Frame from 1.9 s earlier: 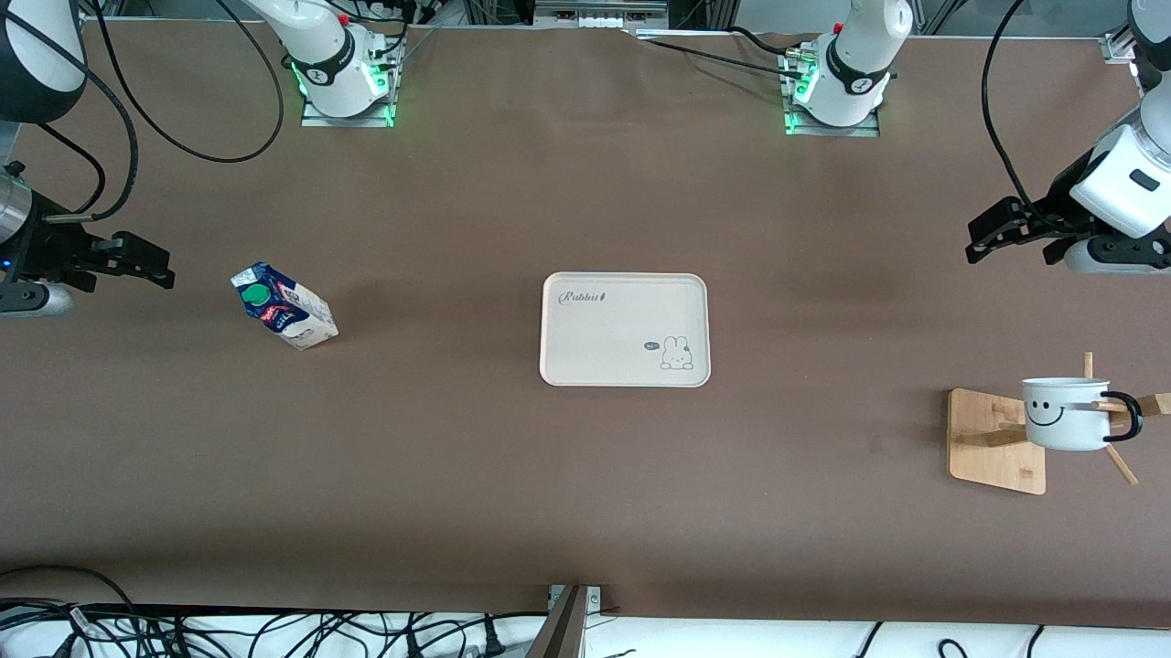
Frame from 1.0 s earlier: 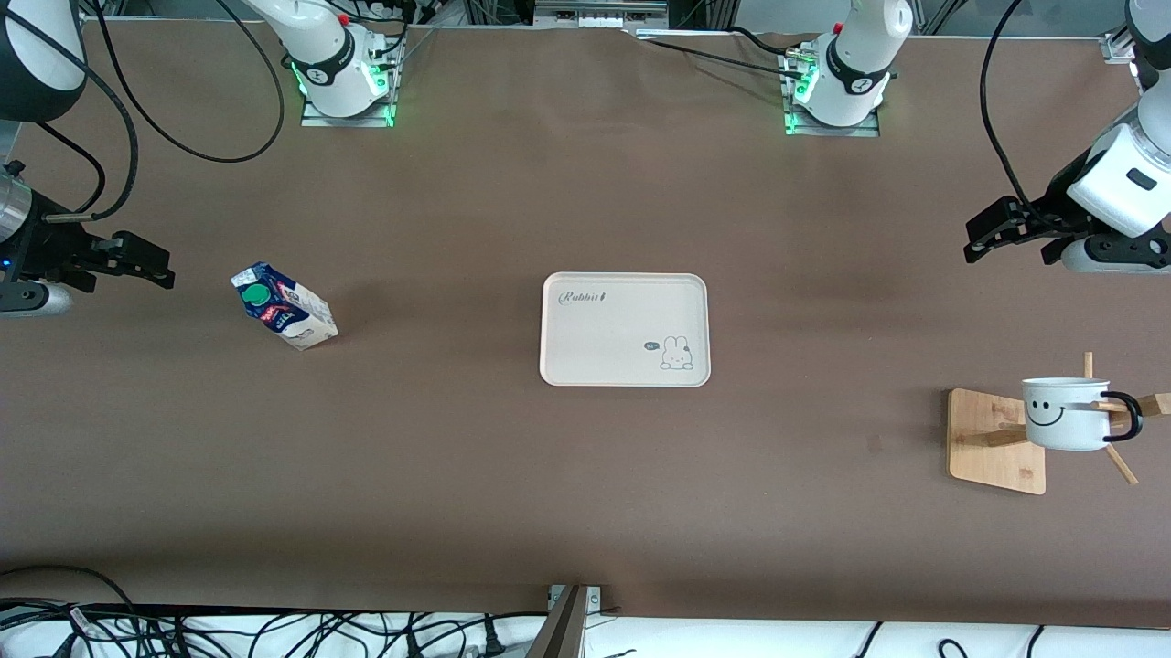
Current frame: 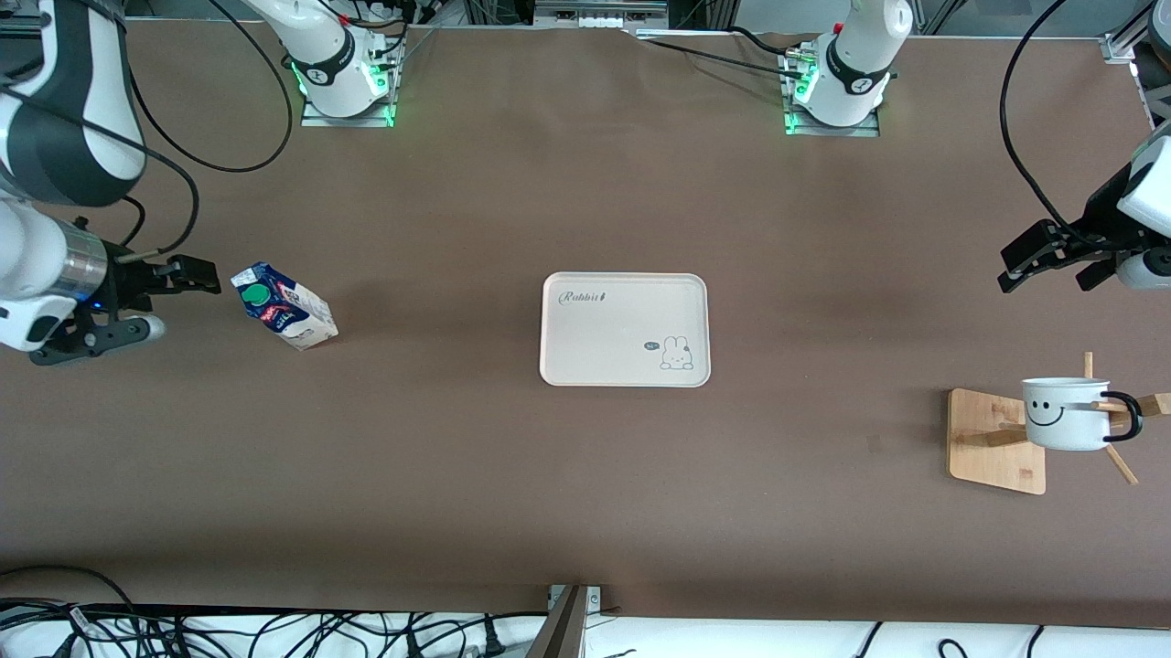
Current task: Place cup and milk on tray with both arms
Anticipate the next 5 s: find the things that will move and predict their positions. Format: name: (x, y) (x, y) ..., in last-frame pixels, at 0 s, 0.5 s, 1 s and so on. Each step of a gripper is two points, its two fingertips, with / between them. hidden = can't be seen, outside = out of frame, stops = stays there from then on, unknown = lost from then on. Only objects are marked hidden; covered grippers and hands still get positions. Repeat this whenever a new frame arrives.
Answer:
robot's left gripper: (1003, 287)/(1076, 285) (1034, 307)/(1111, 306) (1032, 328)/(1110, 333) (1001, 369)/(1072, 371) (992, 371)/(1059, 371) (989, 387)/(1056, 387) (980, 400)/(1045, 401) (980, 405)/(1044, 406) (1007, 414)/(1026, 414) (1004, 413)/(1029, 415) (1016, 415)/(1024, 415)
robot's right gripper: (152, 304)/(215, 288) (183, 313)/(241, 296) (193, 314)/(249, 295) (207, 312)/(262, 291) (215, 311)/(268, 291) (218, 310)/(270, 289) (227, 302)/(278, 281) (229, 299)/(279, 276) (230, 300)/(280, 277) stops

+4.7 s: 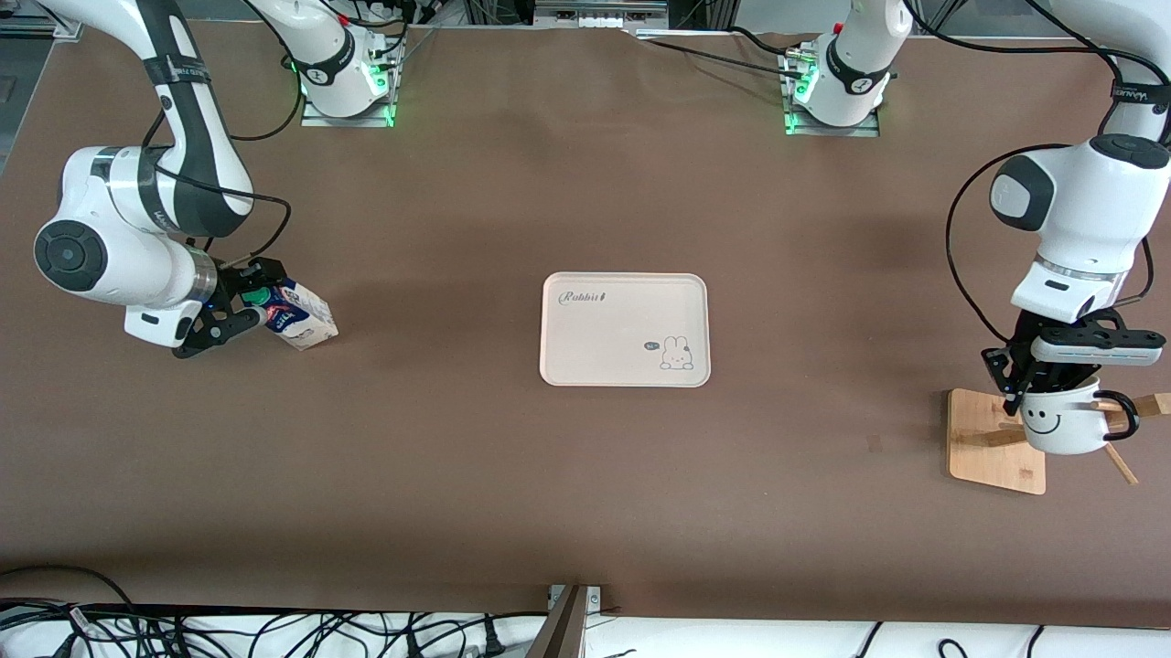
blue and white milk carton: (287, 307) (286, 309) (285, 311) (284, 314) (288, 320) (350, 315) (422, 301) (474, 289) (535, 280) (575, 271) (576, 299)
white smiley mug: (1069, 417) (1072, 422) (1072, 427) (1049, 430) (978, 429) (865, 394) (799, 364) (778, 343) (772, 334) (851, 349) (870, 347)
robot's left gripper: (1009, 414)/(1025, 415) (1018, 415)/(1024, 415) (1022, 421)/(1029, 421) (1000, 423)/(1007, 424) (930, 414)/(937, 416) (836, 363)/(841, 365) (764, 337)/(768, 339) (737, 304)/(741, 307) (751, 317)/(755, 319) (831, 320)/(836, 322) (841, 320)/(846, 322)
robot's right gripper: (229, 306)/(278, 283) (231, 313)/(280, 290) (251, 309)/(273, 298) (248, 310)/(270, 300) (240, 309)/(263, 300) (315, 301)/(340, 293) (384, 279)/(410, 275) (448, 261)/(473, 262) (516, 253)/(541, 252) (555, 232)/(579, 227) (556, 269)/(580, 264)

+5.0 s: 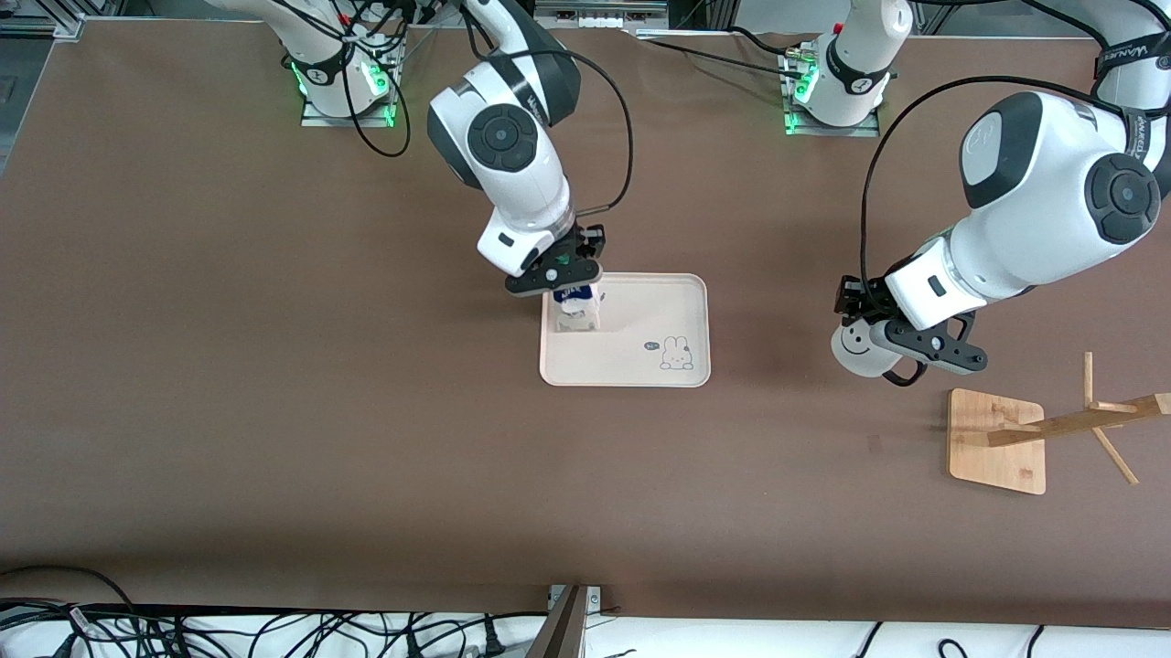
white smiley mug: (871, 347) (871, 347) (871, 347) (848, 347) (813, 347) (727, 321) (693, 318) (677, 319) stops
robot's left gripper: (841, 320)/(846, 322) (841, 321)/(846, 322) (841, 321)/(846, 322) (841, 321)/(846, 322) (795, 319)/(799, 321) (702, 299)/(706, 301) (655, 293)/(660, 294) (639, 301)/(643, 301) stops
robot's right gripper: (556, 270)/(580, 265) (558, 287)/(582, 283) (557, 288)/(582, 284) (543, 288)/(596, 278) (544, 280)/(600, 272) (420, 270)/(485, 273) (255, 284)/(321, 299) (151, 301)/(219, 313) (131, 317)/(196, 330) (123, 320)/(187, 333) (77, 305)/(150, 317)

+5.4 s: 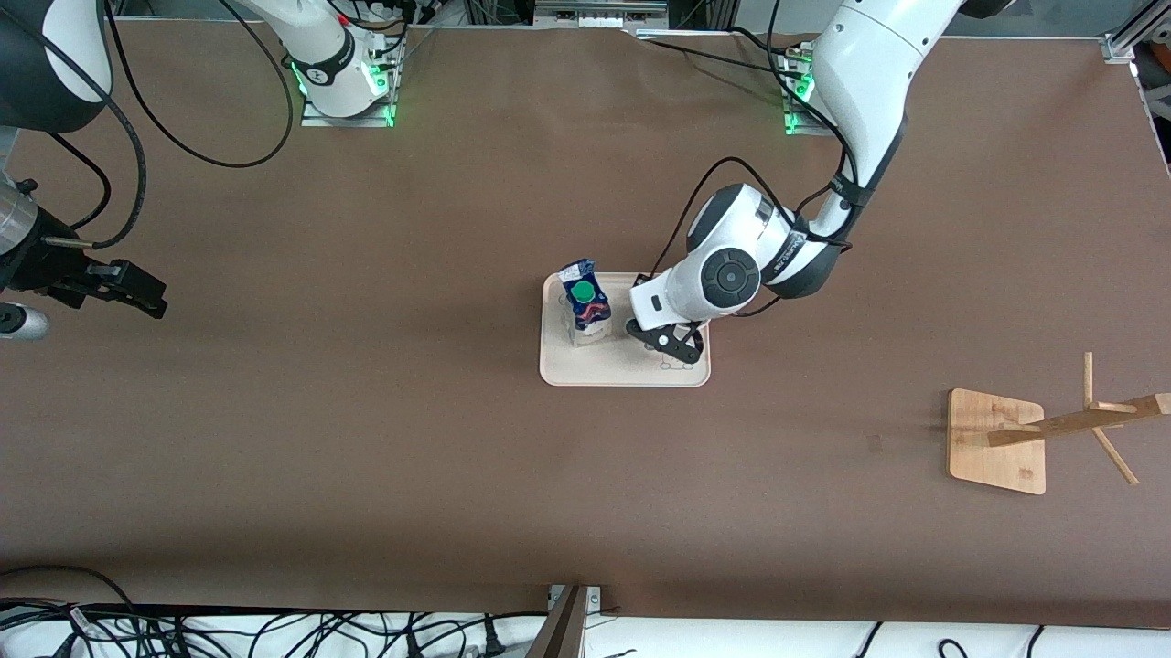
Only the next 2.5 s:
robot's left gripper: (654, 301)/(658, 303) (651, 299)/(665, 306) (638, 299)/(681, 320) (760, 325)/(814, 341) (920, 277)/(991, 286) (972, 263)/(1046, 265)
robot's right gripper: (85, 302)/(160, 312) (53, 280)/(122, 292) (63, 279)/(132, 284) (64, 277)/(134, 281) (53, 279)/(126, 283) (45, 265)/(122, 266)

